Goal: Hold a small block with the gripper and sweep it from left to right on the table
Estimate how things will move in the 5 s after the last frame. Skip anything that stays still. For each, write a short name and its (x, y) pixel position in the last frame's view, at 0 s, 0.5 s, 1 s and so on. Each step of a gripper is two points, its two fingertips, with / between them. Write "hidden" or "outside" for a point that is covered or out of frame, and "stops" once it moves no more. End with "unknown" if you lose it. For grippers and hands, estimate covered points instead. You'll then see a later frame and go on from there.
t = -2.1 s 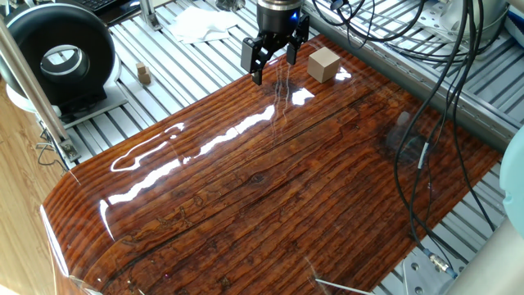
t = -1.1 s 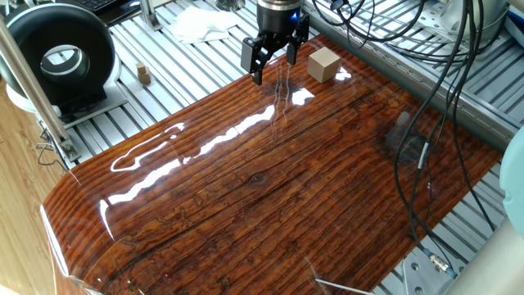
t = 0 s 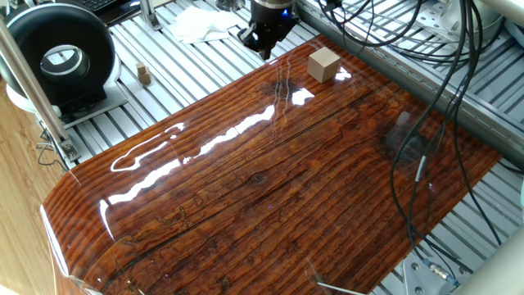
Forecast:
gripper: (264, 56)/(265, 56) (269, 65)/(270, 65) (267, 74)/(268, 74) (268, 79)/(268, 79) (271, 77)/(271, 77) (274, 76)/(274, 76) (272, 78)/(273, 78) (271, 82)/(271, 82) (271, 82)/(272, 82) (268, 92)/(269, 91) (271, 92)/(271, 92)

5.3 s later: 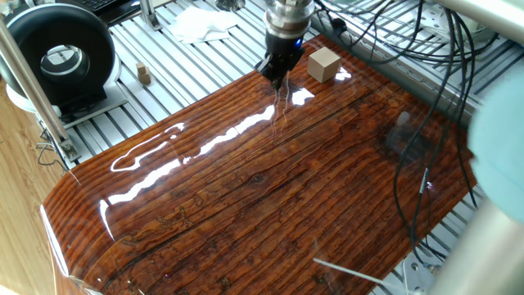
gripper: (276, 86)/(276, 86) (296, 68)/(296, 68) (303, 63)/(303, 63) (297, 64)/(297, 64) (307, 57)/(314, 54) (312, 53)/(326, 44) (313, 50)/(335, 36) (310, 51)/(330, 37) (307, 56)/(327, 43) (308, 61)/(328, 49) (310, 65)/(329, 53)

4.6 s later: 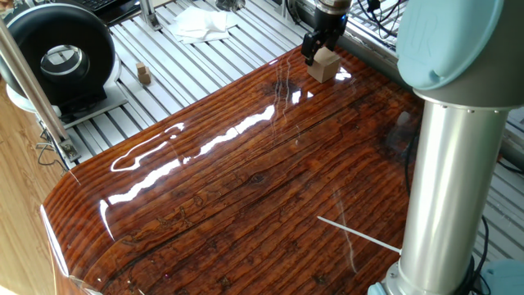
gripper: (309, 63)/(328, 51) (311, 66)/(329, 54) (313, 68)/(331, 56) (315, 69)/(332, 57) (316, 70)/(333, 58) (316, 70)/(333, 58) (316, 71)/(333, 59) (316, 72)/(333, 60) stops

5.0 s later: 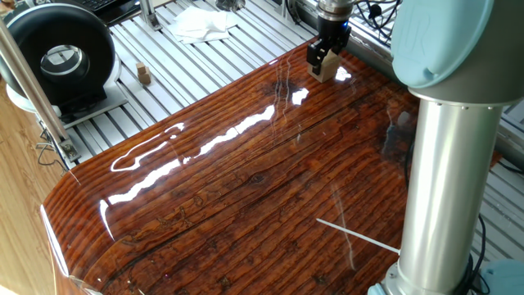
gripper: (317, 72)/(332, 63) (321, 71)/(329, 67) (327, 68)/(328, 68) (325, 69)/(326, 69) (325, 68)/(325, 68) (325, 68)/(325, 68) (325, 68)/(325, 68) (324, 69)/(324, 69) (325, 68)/(325, 68) (325, 68)/(325, 68) (321, 66)/(322, 66)

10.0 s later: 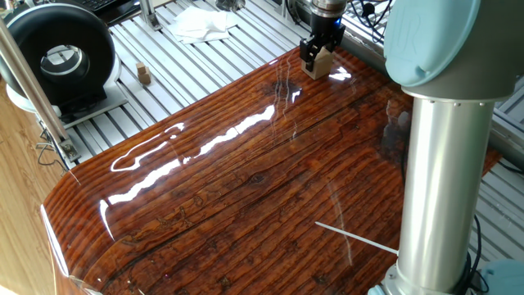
small wooden block: (317, 61) (316, 62) (316, 62) (316, 62) (314, 63) (313, 64) (311, 65) (311, 65) (310, 65) (308, 65) (305, 66)
gripper: (317, 66)/(317, 66) (316, 67)/(316, 67) (315, 67)/(315, 67) (314, 68)/(314, 68) (313, 68)/(313, 68) (311, 68)/(312, 68) (312, 69)/(312, 69) (310, 70)/(311, 69) (309, 70)/(310, 70) stops

